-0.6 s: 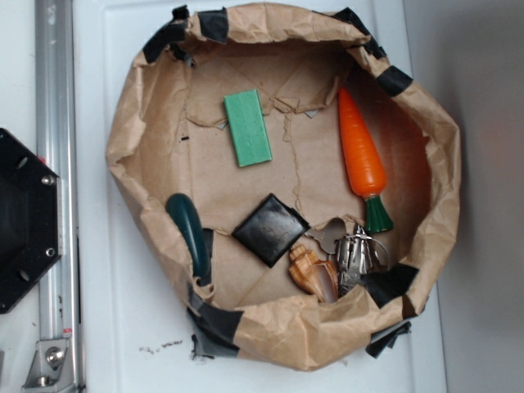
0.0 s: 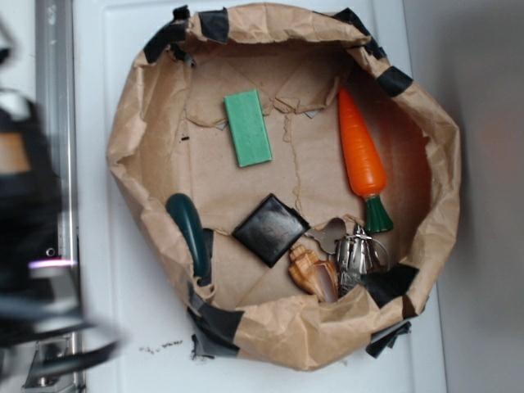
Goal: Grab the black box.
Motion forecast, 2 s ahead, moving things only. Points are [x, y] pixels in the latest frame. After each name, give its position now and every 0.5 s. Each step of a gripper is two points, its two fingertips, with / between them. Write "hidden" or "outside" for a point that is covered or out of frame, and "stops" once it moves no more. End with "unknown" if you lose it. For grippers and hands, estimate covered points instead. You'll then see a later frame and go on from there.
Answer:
robot gripper: outside outside [237, 172]/[305, 214] [259, 190]/[318, 227] [272, 201]/[327, 235]

